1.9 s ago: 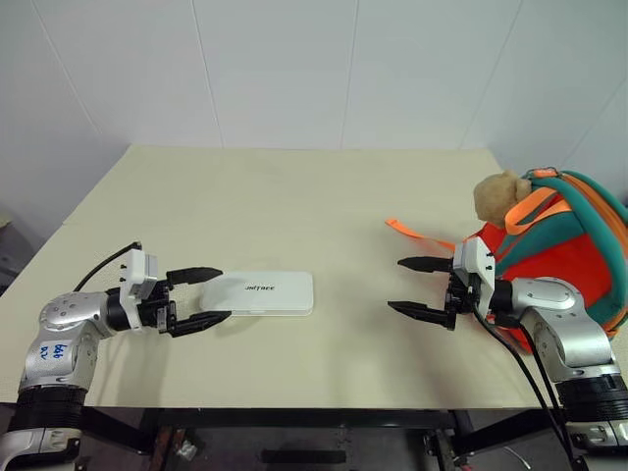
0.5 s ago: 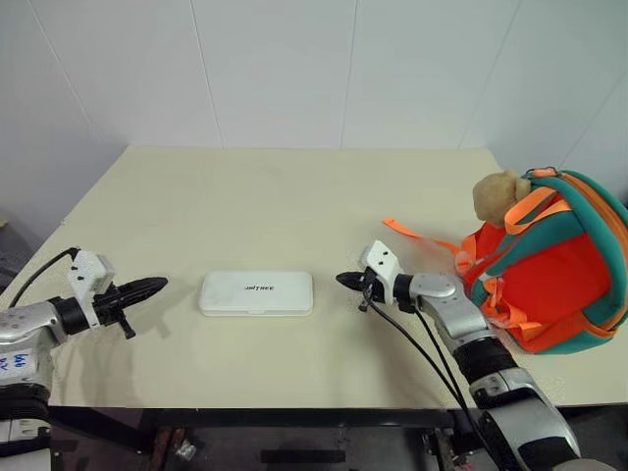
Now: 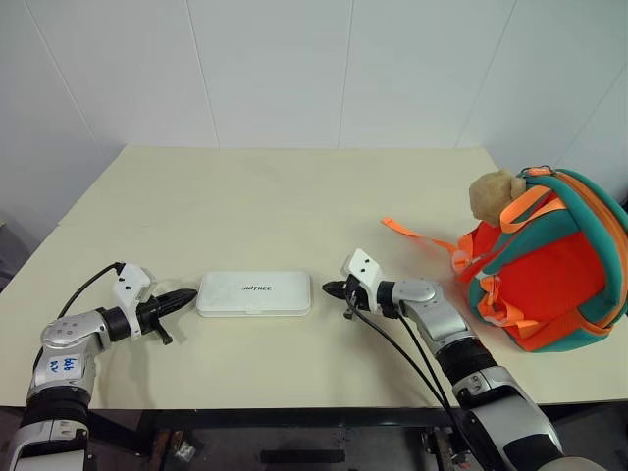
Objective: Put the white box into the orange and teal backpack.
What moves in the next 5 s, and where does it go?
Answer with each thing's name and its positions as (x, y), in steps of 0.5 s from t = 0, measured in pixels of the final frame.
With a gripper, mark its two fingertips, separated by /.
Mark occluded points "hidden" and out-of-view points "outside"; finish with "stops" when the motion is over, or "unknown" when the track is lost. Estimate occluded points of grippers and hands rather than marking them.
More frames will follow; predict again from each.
white box: (257, 293) (263, 293) (291, 294) (307, 299) (309, 300) (309, 300) (309, 300) (311, 300) (317, 300) (315, 300) (308, 298)
left gripper: (196, 290)/(197, 293) (209, 290)/(209, 294) (235, 290)/(235, 294) (251, 297)/(251, 300) (216, 303)/(221, 315) (207, 297)/(212, 298) (238, 294)/(246, 289) (259, 293)/(268, 285) (268, 293)/(278, 285) (278, 293)/(288, 285) (280, 292)/(287, 286)
right gripper: (323, 286)/(322, 288) (320, 294)/(319, 297) (346, 296)/(346, 299) (363, 303)/(363, 306) (383, 298)/(377, 313) (381, 278)/(366, 294) (378, 287)/(361, 297) (368, 298)/(351, 304) (361, 299)/(345, 304) (349, 301)/(337, 302) (359, 292)/(340, 303)

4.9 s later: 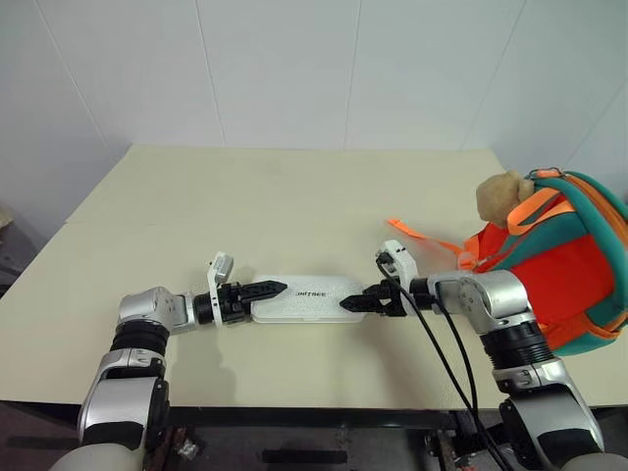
white box: (308, 298) (305, 297) (303, 264) (296, 255) (288, 246) (279, 247) (252, 243) (220, 242) (203, 247) (208, 244) (235, 209)
orange and teal backpack: (551, 263) (551, 263) (551, 263) (551, 263) (551, 263) (549, 260) (530, 252) (433, 235) (396, 245) (393, 256) (390, 259)
tan plush zipper charm: (500, 198) (500, 198) (500, 198) (500, 198) (500, 198) (502, 193) (478, 184) (367, 187) (340, 218) (346, 241) (340, 244)
left gripper: (281, 291)/(287, 286) (278, 293)/(283, 289) (271, 264)/(276, 260) (263, 258)/(268, 254) (256, 252)/(261, 248) (248, 255)/(252, 250) (223, 251)/(227, 246) (196, 249)/(199, 245) (181, 255)/(184, 250) (182, 254)/(184, 249) (200, 224)/(203, 218)
right gripper: (357, 293)/(339, 303) (365, 287)/(343, 300) (379, 273)/(357, 289) (436, 270)/(414, 278) (494, 267)/(470, 267) (486, 244)/(465, 242) (456, 228)/(440, 222) (361, 236)/(351, 229) (365, 274)/(357, 269) (384, 296)/(377, 293) (376, 299)/(369, 297)

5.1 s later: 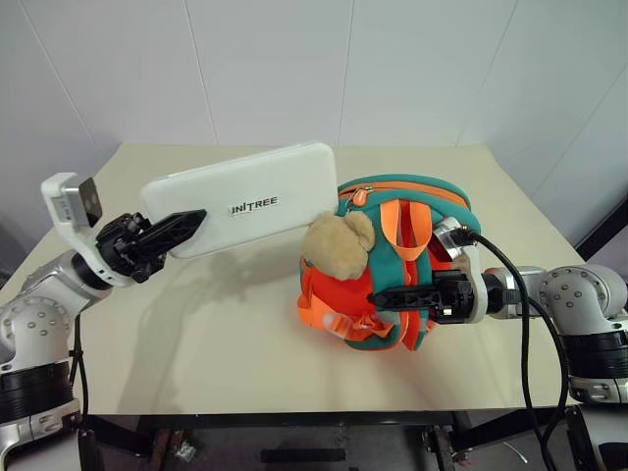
white box: (241, 200) (274, 182) (283, 189) (282, 198) (279, 221) (297, 237) (334, 236) (363, 235) hidden hidden hidden
tan plush zipper charm: (338, 244) (339, 235) (339, 238) (338, 240) (340, 242) (342, 242) (338, 242) (334, 243) (325, 247) (328, 249) (330, 250)
left gripper: (204, 217)/(207, 211) (237, 200)/(242, 196) (247, 210)/(253, 210) (252, 228)/(258, 232) (248, 243)/(254, 248) (269, 250)/(274, 256) (311, 246)/(316, 252) (347, 240)/(350, 250) (330, 219)/(330, 251) (293, 205)/(292, 239) (316, 232)/(313, 277)
right gripper: (374, 299)/(367, 297) (374, 302)/(367, 300) (373, 303)/(366, 302) (372, 303)/(365, 302) (372, 304)/(365, 303) (370, 305)/(364, 304) (367, 307)/(360, 306) (363, 309)/(356, 308) (360, 311)/(354, 310) stops

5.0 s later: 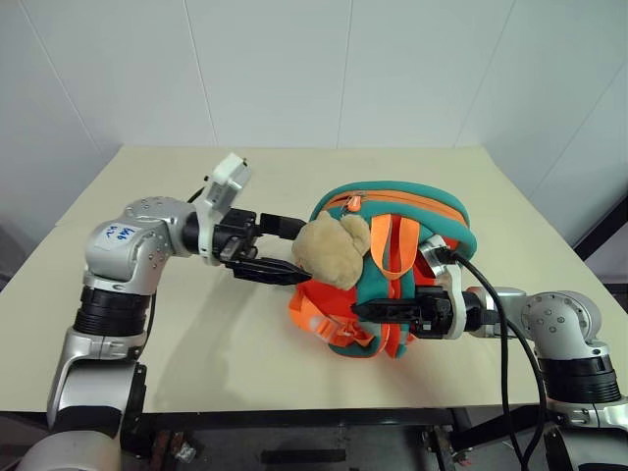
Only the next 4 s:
orange and teal backpack: (383, 265) (382, 265) (380, 267) (379, 266) (378, 266) (376, 265) (379, 262) (376, 260) (370, 259)
tan plush zipper charm: (330, 250) (332, 247) (302, 243) (291, 255) (279, 266) (267, 281) (271, 276) (270, 275) (265, 278)
left gripper: (316, 232)/(313, 277) (341, 236)/(350, 267) (305, 236)/(313, 260) (298, 248)/(305, 268) (291, 260)/(297, 277) (280, 271)/(286, 294) (235, 268)/(245, 300) (206, 266)/(217, 305) (202, 264)/(212, 306)
right gripper: (357, 309)/(350, 308) (355, 308)/(348, 307) (352, 309)/(345, 308) (352, 308)/(345, 307) (351, 308)/(344, 307) (350, 308)/(343, 307) (389, 302)/(384, 329) (441, 277)/(435, 319) (484, 245)/(474, 287)

